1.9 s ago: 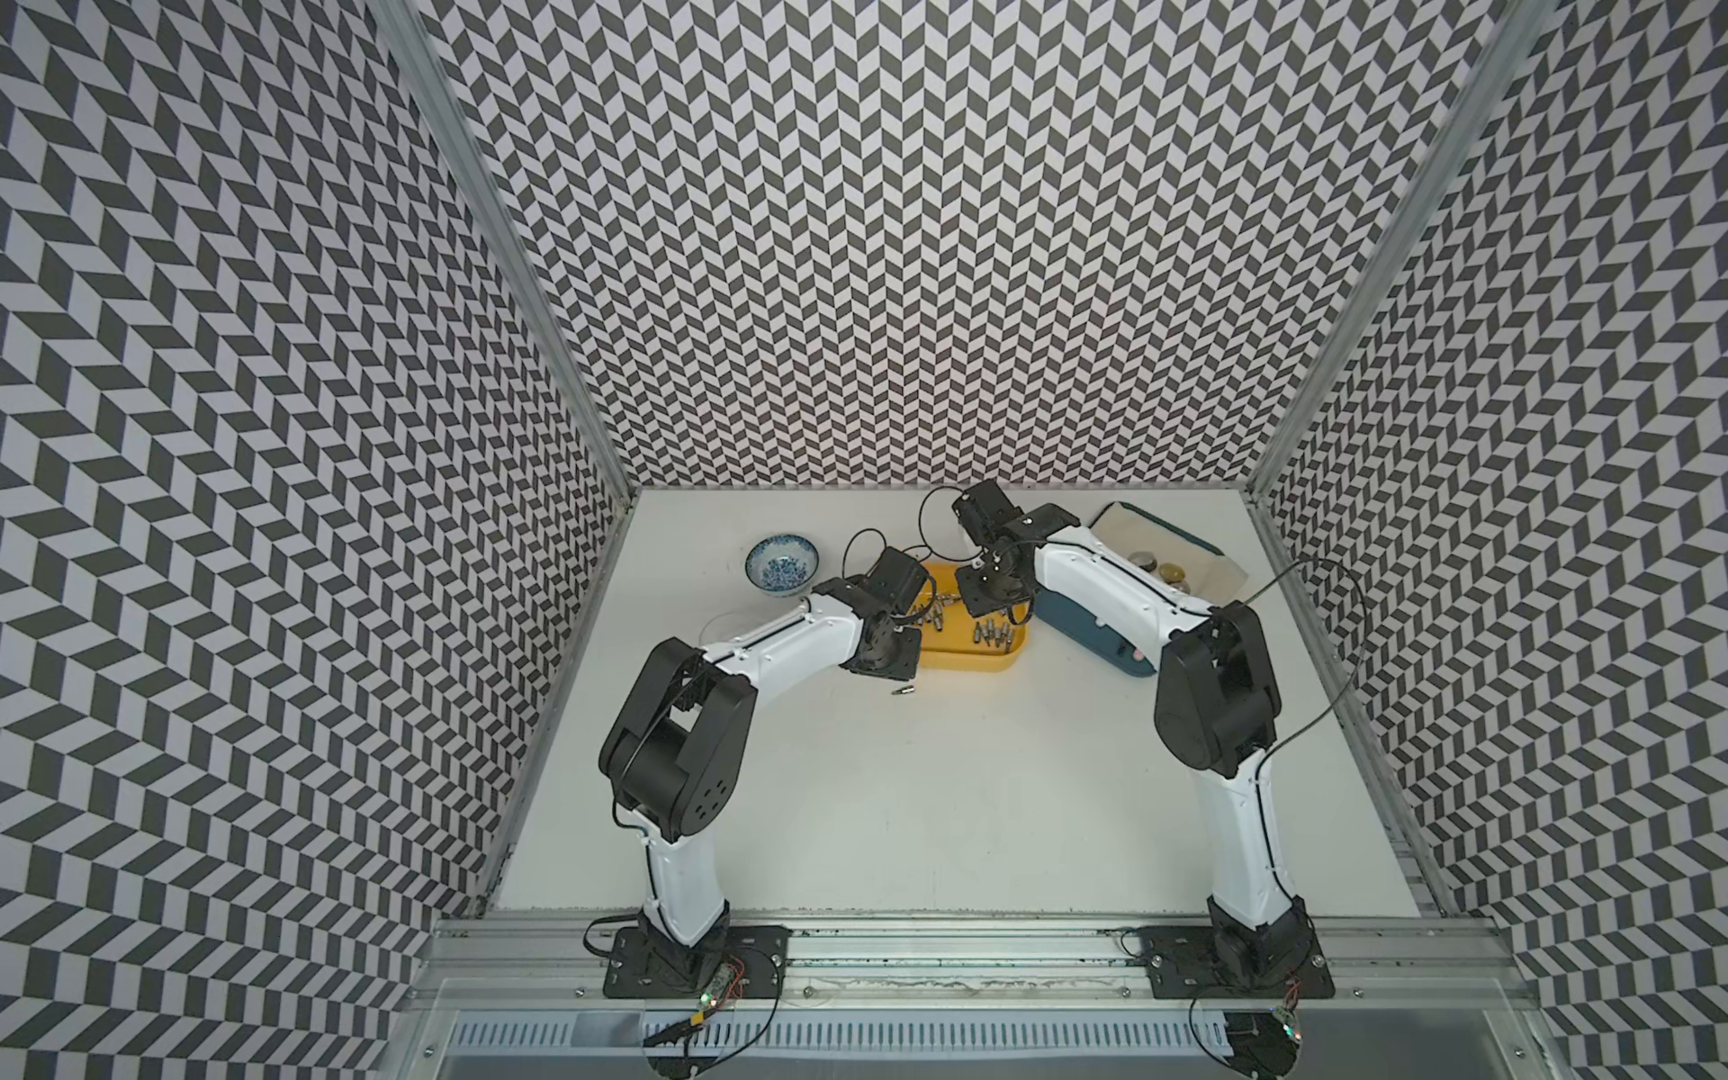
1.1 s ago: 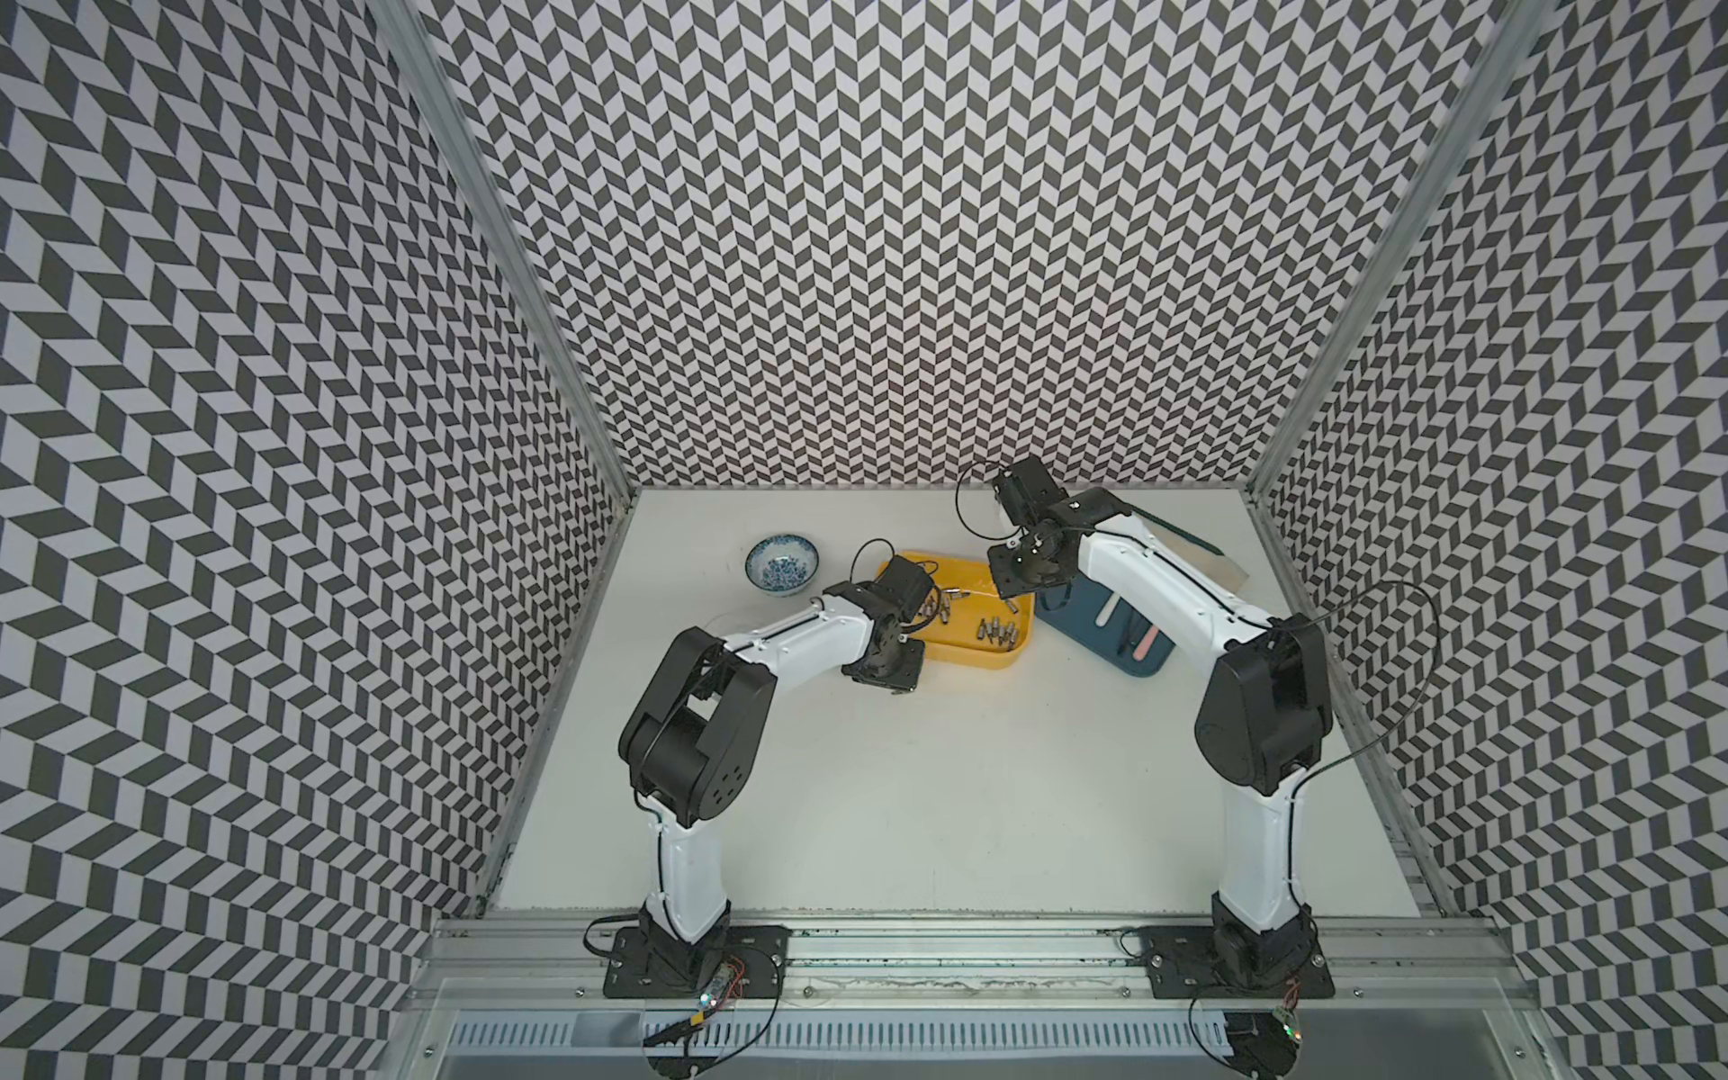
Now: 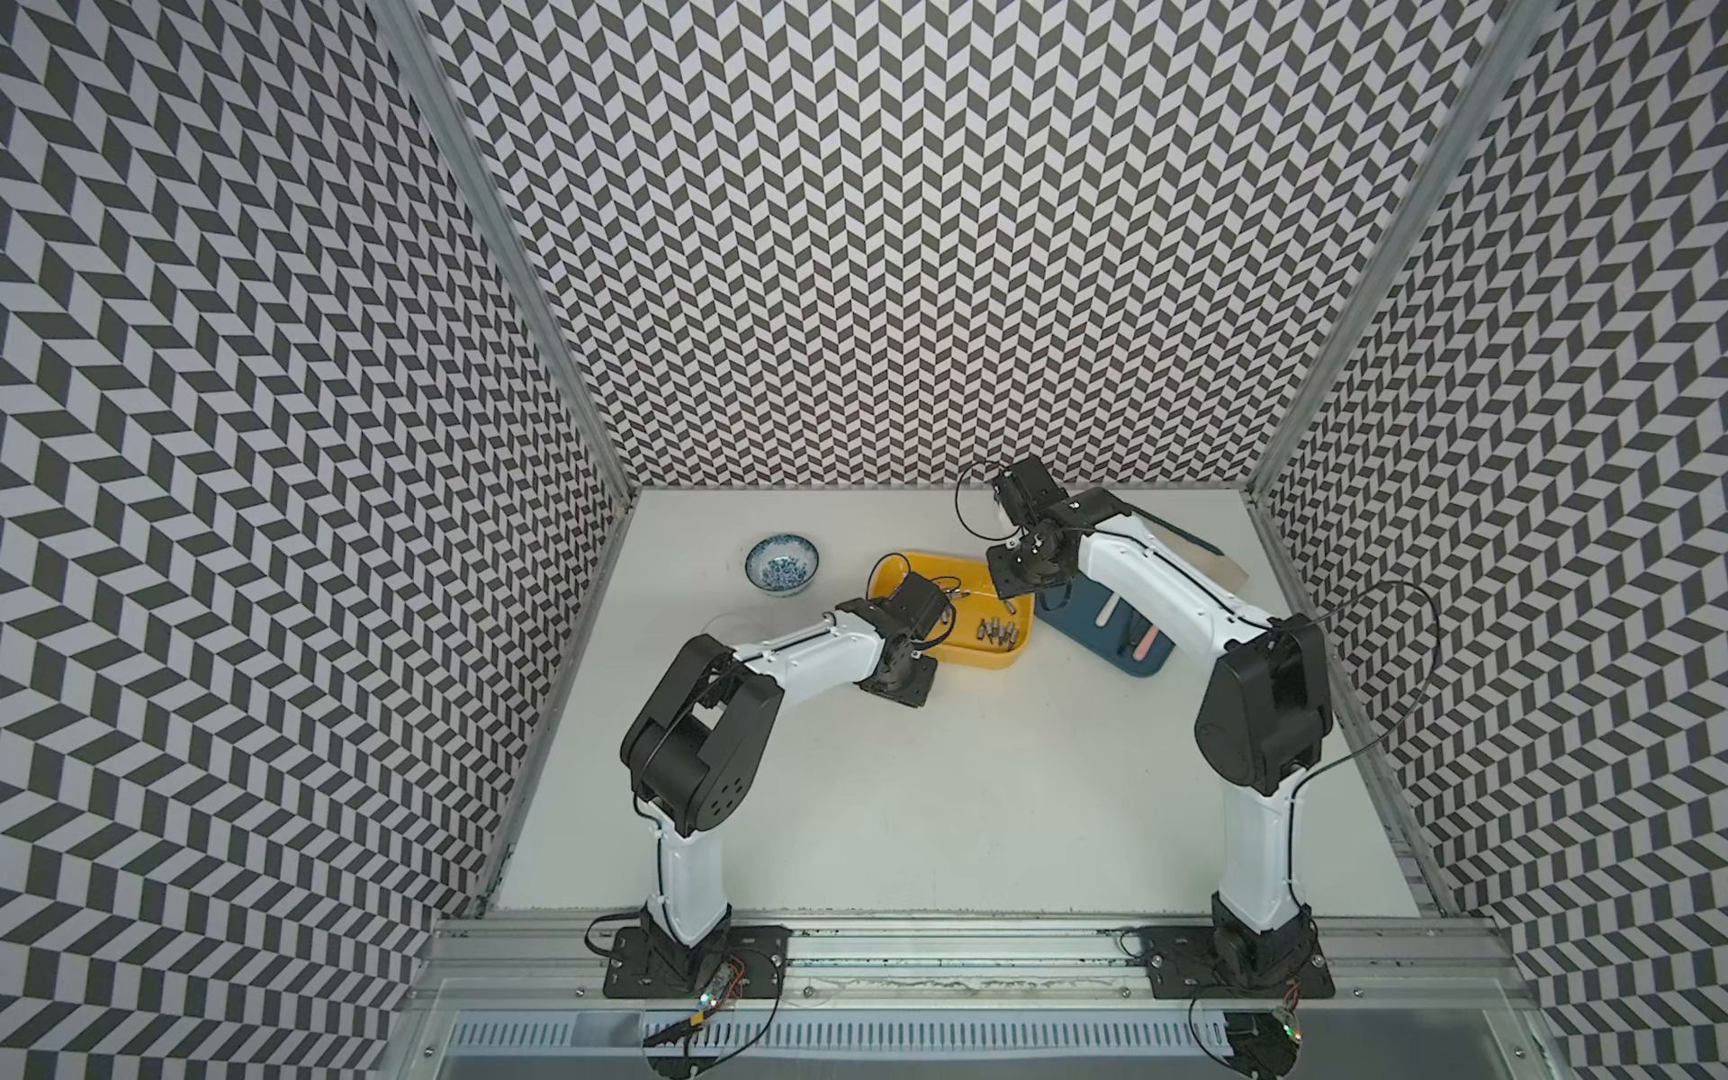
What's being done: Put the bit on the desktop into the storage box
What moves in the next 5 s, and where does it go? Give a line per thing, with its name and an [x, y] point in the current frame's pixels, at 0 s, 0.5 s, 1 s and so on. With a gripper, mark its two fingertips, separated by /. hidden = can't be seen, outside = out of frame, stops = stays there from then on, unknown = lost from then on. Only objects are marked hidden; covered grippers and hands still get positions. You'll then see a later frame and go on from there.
robot's left gripper: [893, 683]/[915, 690] [895, 682]/[917, 690] [897, 685]/[918, 692] [905, 688]/[919, 693] [910, 689]/[915, 691] [902, 695]/[907, 697] [941, 581]/[946, 582] [965, 613]/[970, 614] [968, 625]/[973, 625] [964, 595]/[982, 599] [817, 548]/[845, 547]
robot's right gripper: [998, 583]/[1028, 577] [1000, 582]/[1030, 576] [1000, 582]/[1030, 576] [1002, 581]/[1032, 576] [1002, 580]/[1032, 575] [1002, 579]/[1032, 574] [1045, 570]/[1077, 569] [1046, 578]/[1077, 578] [1043, 582]/[1074, 582] [1036, 597]/[1066, 596] [939, 633]/[968, 624]

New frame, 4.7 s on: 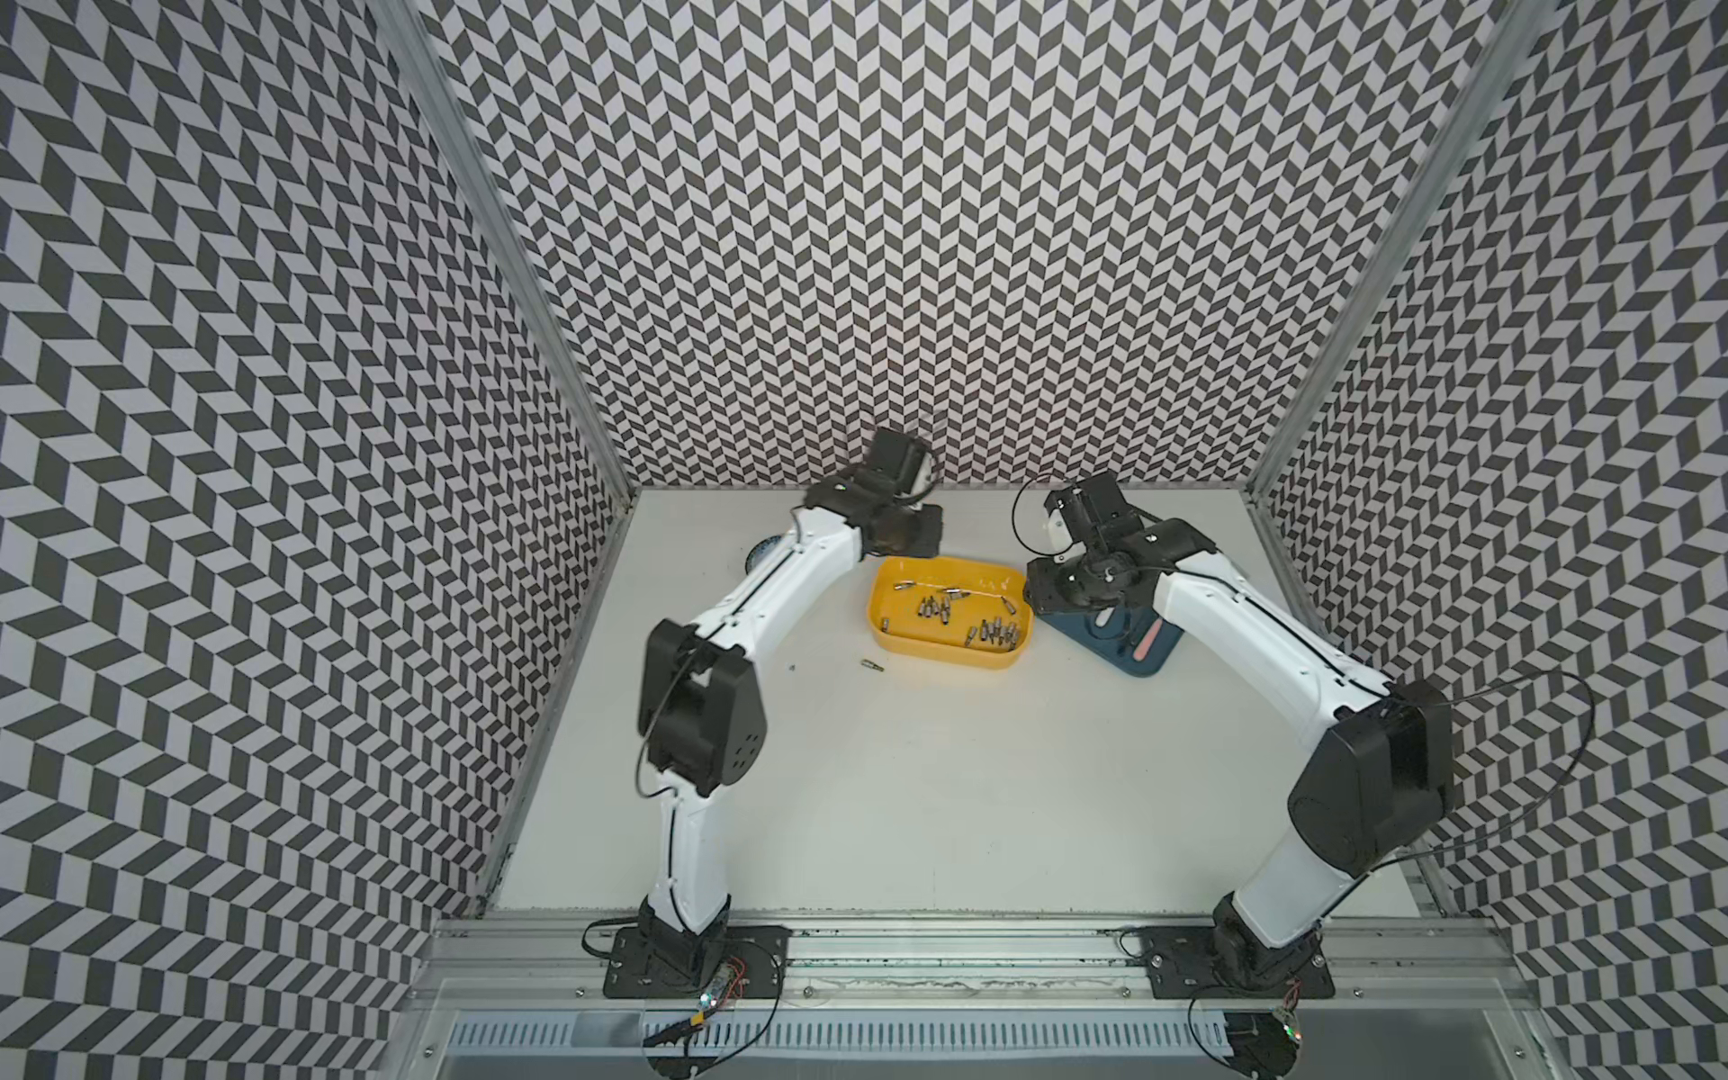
robot's left gripper: [913, 536]/[935, 537] [802, 619]/[831, 618] [772, 651]/[804, 648] [765, 659]/[798, 655] [762, 665]/[794, 661] stops
robot's right gripper: [1023, 596]/[1053, 594] [892, 666]/[920, 654] [872, 675]/[898, 660] [863, 669]/[888, 653] [862, 668]/[884, 653] [858, 667]/[877, 653] [857, 668]/[873, 656] [859, 665]/[871, 656] [862, 661]/[867, 657] [861, 648]/[866, 644] [956, 560]/[962, 558]

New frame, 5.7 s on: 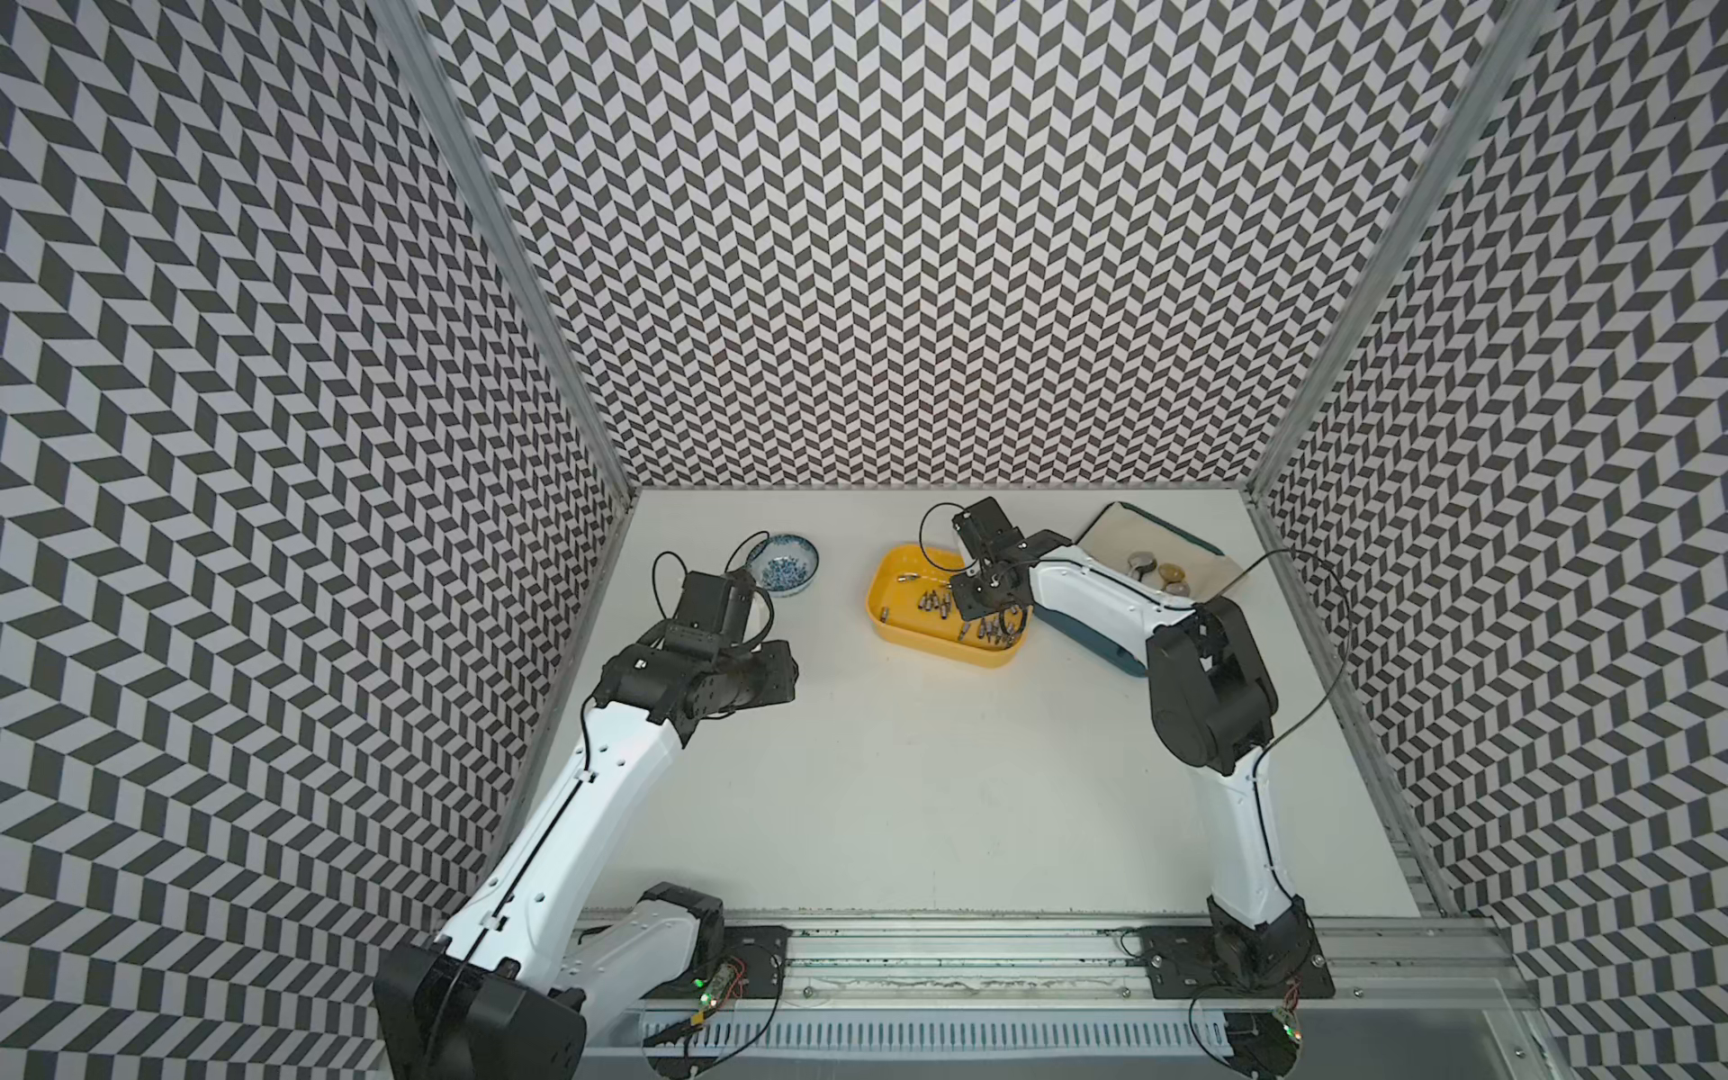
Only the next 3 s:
robot's left gripper: [764, 676]/[796, 670] [765, 677]/[797, 672] [765, 678]/[797, 673] [760, 670]/[803, 664] [722, 629]/[783, 614] [665, 659]/[734, 639] [671, 635]/[740, 619]
robot's right gripper: [971, 599]/[976, 597] [974, 614]/[979, 612] [969, 615]/[983, 610] [964, 596]/[991, 589] [1008, 540]/[1077, 529] [1128, 601]/[1205, 608] [1156, 630]/[1229, 647]

